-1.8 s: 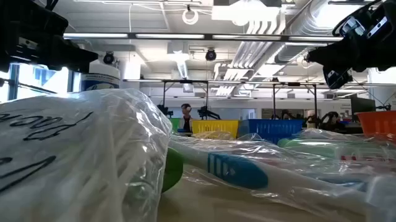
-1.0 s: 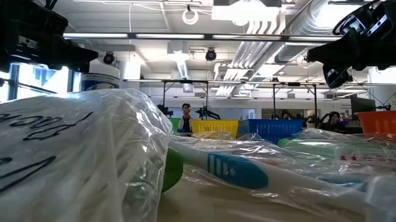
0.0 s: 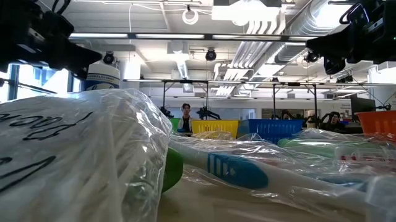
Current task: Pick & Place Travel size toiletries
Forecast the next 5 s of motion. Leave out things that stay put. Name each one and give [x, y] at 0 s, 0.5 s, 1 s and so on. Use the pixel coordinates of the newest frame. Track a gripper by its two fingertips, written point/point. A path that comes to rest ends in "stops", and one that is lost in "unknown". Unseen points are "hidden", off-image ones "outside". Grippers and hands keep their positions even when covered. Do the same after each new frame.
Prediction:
robot's left gripper: [102, 59]/[102, 59] [106, 64]/[106, 64] [109, 50]/[109, 50] [114, 58]/[114, 58] [131, 59]/[131, 59] [126, 47]/[125, 46] [121, 62]/[120, 61] [120, 70]/[119, 70] [120, 70]/[119, 69] [119, 72]/[119, 71] [118, 74]/[118, 74]
robot's right gripper: [306, 45]/[306, 45] [306, 47]/[306, 47] [305, 47]/[305, 47] [300, 60]/[300, 60] [298, 65]/[298, 65] [297, 69]/[297, 69] [287, 54]/[287, 54] [274, 58]/[272, 58] [286, 88]/[263, 86] [301, 131]/[274, 125] [308, 143]/[278, 137]

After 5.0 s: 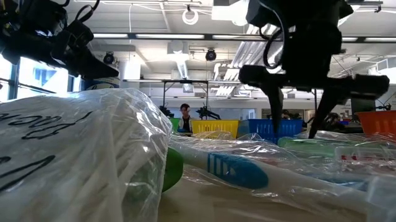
green travel bottle: hidden hidden hidden [259, 98] [265, 97] [263, 104] [260, 114] hidden hidden hidden hidden
robot's right gripper: [308, 143]/[278, 137] [297, 153]/[270, 146] [284, 149]/[269, 145] [271, 116]/[258, 111] [278, 100]/[267, 95] [271, 99]/[262, 95] [264, 114]/[255, 111] [265, 132]/[255, 129] [265, 137]/[253, 134] [266, 130]/[249, 125] [231, 50]/[224, 45]

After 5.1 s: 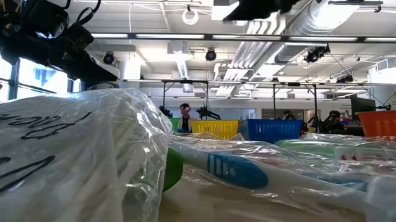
robot's left gripper: [117, 79]/[116, 78] [117, 79]/[116, 78] [117, 78]/[116, 78] [117, 78]/[116, 78] [117, 78]/[116, 78] [117, 76]/[116, 76] [135, 25]/[134, 24] [190, 32]/[188, 27] [240, 80]/[232, 59] [238, 151]/[229, 143] [240, 175]/[233, 176]
robot's right gripper: [227, 18]/[223, 19] outside outside [309, 16]/[309, 16] [306, 37]/[306, 37] [306, 40]/[306, 40] stops

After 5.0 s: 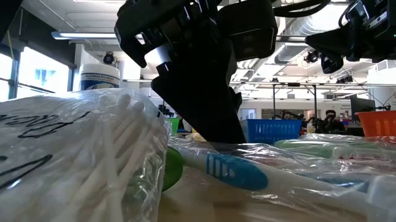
red toothbrush in plastic wrap: [303, 158] [295, 100] [286, 42] [227, 29] [155, 27] [114, 26] [165, 47] [196, 70] [199, 97] [198, 109] [202, 110]
blue and white toothbrush in plastic wrap: [275, 179] [276, 182] [277, 184] [276, 188] [275, 192] stops
robot's left gripper: [240, 175]/[233, 176] [235, 176]/[235, 176] [244, 77]/[243, 75] outside outside [124, 24]/[124, 23] [173, 28]/[174, 28] [195, 84]/[196, 84] [196, 106]/[197, 106] [193, 113]/[194, 113] [197, 112]/[198, 111]

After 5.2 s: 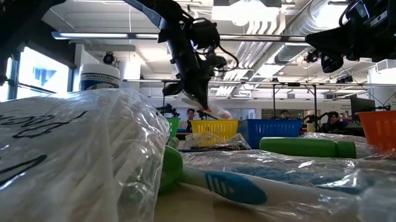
red toothbrush in plastic wrap: [205, 109] [201, 117] [202, 120] stops
robot's left gripper: [201, 112]/[201, 112] [200, 123]/[201, 123] [197, 124]/[205, 122] [194, 113]/[206, 108] [195, 24]/[198, 16] outside outside [105, 38]/[105, 38] [99, 68]/[99, 68] [98, 72]/[98, 72] [100, 69]/[100, 69]
robot's right gripper: [306, 40]/[306, 40] [306, 40]/[306, 40] [306, 40]/[306, 40] [306, 40]/[306, 40] [306, 42]/[306, 42] [305, 44]/[305, 44] [305, 45]/[305, 45] [305, 45]/[305, 45] [306, 48]/[305, 48] [305, 44]/[305, 44] [272, 22]/[272, 22]

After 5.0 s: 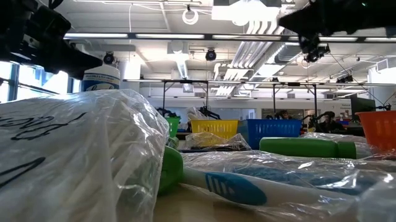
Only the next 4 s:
robot's right gripper: [277, 22]/[277, 22] [216, 61]/[216, 61] [196, 115]/[196, 115] [191, 114]/[191, 114] [181, 132]/[179, 131] [190, 142]/[187, 141] [198, 148]/[195, 147] [199, 148]/[193, 146] [198, 145]/[192, 144]

